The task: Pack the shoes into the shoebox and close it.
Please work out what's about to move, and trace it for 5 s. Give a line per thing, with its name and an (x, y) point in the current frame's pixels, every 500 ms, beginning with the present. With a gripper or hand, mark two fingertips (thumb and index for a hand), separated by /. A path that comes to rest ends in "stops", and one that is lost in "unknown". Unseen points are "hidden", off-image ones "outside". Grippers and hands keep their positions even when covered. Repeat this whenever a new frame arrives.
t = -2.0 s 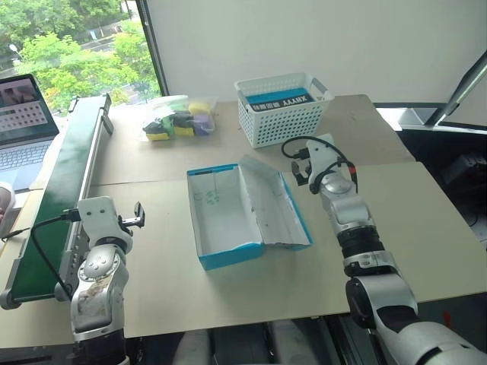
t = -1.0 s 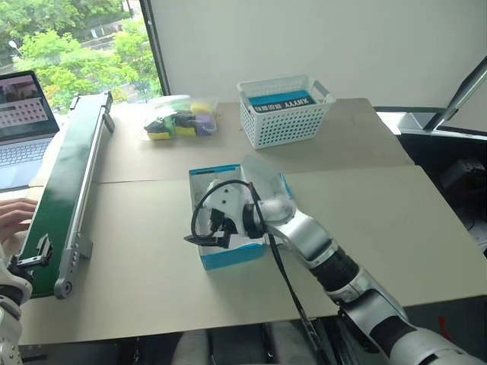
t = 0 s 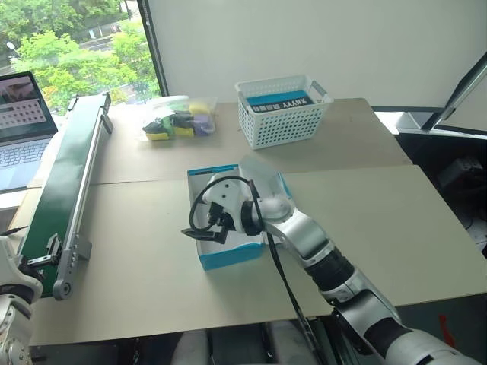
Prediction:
grey sneaker with white sole: hidden hidden (78, 112) (71, 134) (62, 157) (51, 187) (50, 202) (65, 184) (126, 161) (163, 157) (199, 154)
left gripper: (12, 238)/(56, 233) (12, 238)/(56, 233) (14, 236)/(59, 232) (17, 239)/(61, 235) (17, 241)/(61, 238) (14, 242)/(58, 238) (24, 232)/(65, 228) (47, 208)/(84, 202) (113, 181)/(143, 177) (149, 177)/(177, 176) (185, 173)/(211, 175)
right gripper: (181, 231)/(197, 208) (183, 231)/(199, 208) (186, 230)/(202, 207) (187, 231)/(203, 207) (189, 234)/(205, 211) (190, 237)/(206, 214) (187, 230)/(204, 208) (183, 217)/(202, 195) (179, 187)/(199, 178) (189, 166)/(204, 168) (199, 144)/(208, 158)
human hand: outside outside (68, 100)/(73, 82) outside outside outside (2, 194)/(7, 190) outside outside outside (1, 182)/(5, 176)

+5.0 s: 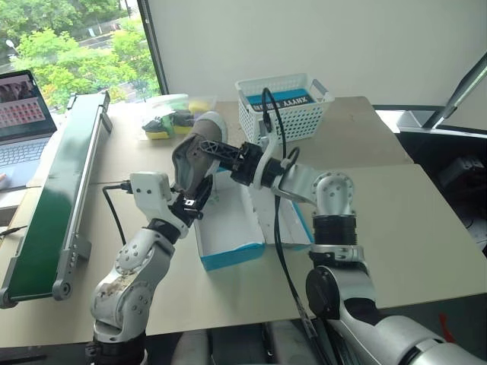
grey sneaker with white sole: (199, 154) (202, 142) (215, 162) (236, 213) stops
grey sneaker with white sole: hidden hidden hidden hidden hidden hidden hidden (73, 112) (65, 134) (57, 161) (45, 192)
left gripper: (185, 173)/(211, 175) (187, 181)/(217, 190) (183, 193)/(215, 211) (180, 200)/(211, 224) (130, 199)/(168, 209) (79, 198)/(126, 194) (30, 229)/(75, 225) (23, 232)/(68, 227) (28, 233)/(73, 230) (27, 234)/(72, 230) (25, 234)/(68, 231)
right gripper: (199, 144)/(208, 158) (206, 136)/(212, 150) (219, 157)/(224, 164) (236, 202)/(240, 193) (218, 174)/(234, 162) (201, 145)/(228, 131) (189, 218)/(205, 189) (183, 225)/(198, 195) (187, 219)/(203, 192) stops
human hand: (1, 182)/(5, 176) (1, 182)/(5, 176) outside outside outside outside outside (44, 102)/(46, 86) outside outside outside

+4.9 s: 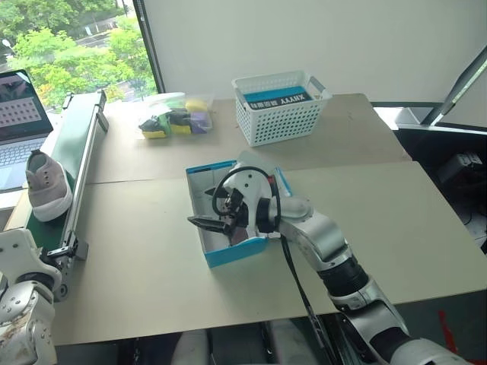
grey sneaker with white sole: (49, 187) (32, 210) (16, 222) (14, 223) (58, 172) (164, 146) (194, 143) (197, 147) (216, 149) (220, 200) (213, 215)
left gripper: (27, 234)/(72, 230) (17, 235)/(53, 232) (9, 235)/(38, 232) (9, 234)/(37, 231) (58, 196)/(84, 193) (162, 175)/(182, 176) (190, 174)/(208, 177) (192, 177)/(209, 180) (181, 200)/(197, 212) (158, 205)/(174, 219) (152, 204)/(169, 216)
right gripper: (187, 218)/(203, 192) (186, 218)/(203, 192) (187, 214)/(205, 189) (189, 210)/(207, 185) (191, 188)/(213, 172) (198, 137)/(212, 153) (189, 131)/(201, 147) (193, 142)/(201, 153) (213, 142)/(220, 151) (216, 191)/(225, 181) (209, 211)/(217, 198)

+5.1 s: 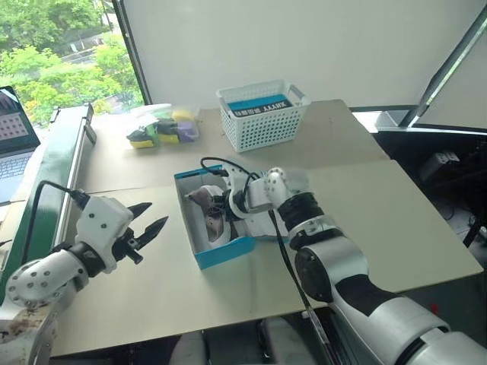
blue shoebox with hinged lid: (232, 213) (236, 207) (248, 206) (248, 204) (244, 202) (235, 200) (226, 198) (224, 198) (224, 198) (226, 190) (204, 186)
grey sneaker with white sole: (228, 217) (233, 212) (240, 210) (240, 209) (236, 207) (227, 205) (219, 202) stops
grey sneaker with white sole: (211, 215) (207, 214) (218, 212) (218, 211) (214, 210) (206, 208) (197, 206) stops
left gripper: (152, 203)/(169, 216) (151, 198)/(168, 211) (159, 195)/(174, 208) (164, 191)/(178, 204) (162, 188)/(176, 202) (150, 188)/(166, 201) (139, 188)/(156, 200) (137, 187)/(155, 199) (135, 213)/(151, 222) (131, 221)/(147, 229) (130, 227)/(146, 235)
right gripper: (208, 213)/(215, 201) (196, 189)/(208, 185) (273, 205)/(278, 208) (276, 222)/(280, 221) (271, 220)/(275, 220) (240, 207)/(243, 208) (209, 194)/(211, 196) (265, 246)/(268, 249) (253, 227)/(256, 226) (263, 193)/(266, 192) (236, 154)/(240, 152)

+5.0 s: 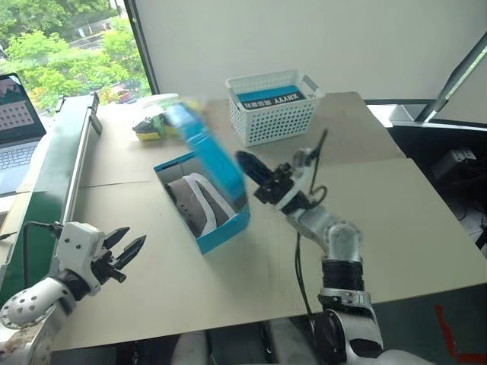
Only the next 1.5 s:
blue shoebox with hinged lid: (204, 186) (203, 197) (204, 199) (207, 200)
left gripper: (130, 227)/(146, 235) (127, 225)/(144, 233) (124, 223)/(143, 230) (114, 216)/(134, 220)
right gripper: (236, 154)/(240, 152) (203, 166)/(208, 168) (197, 173)/(202, 179) (216, 138)/(220, 138)

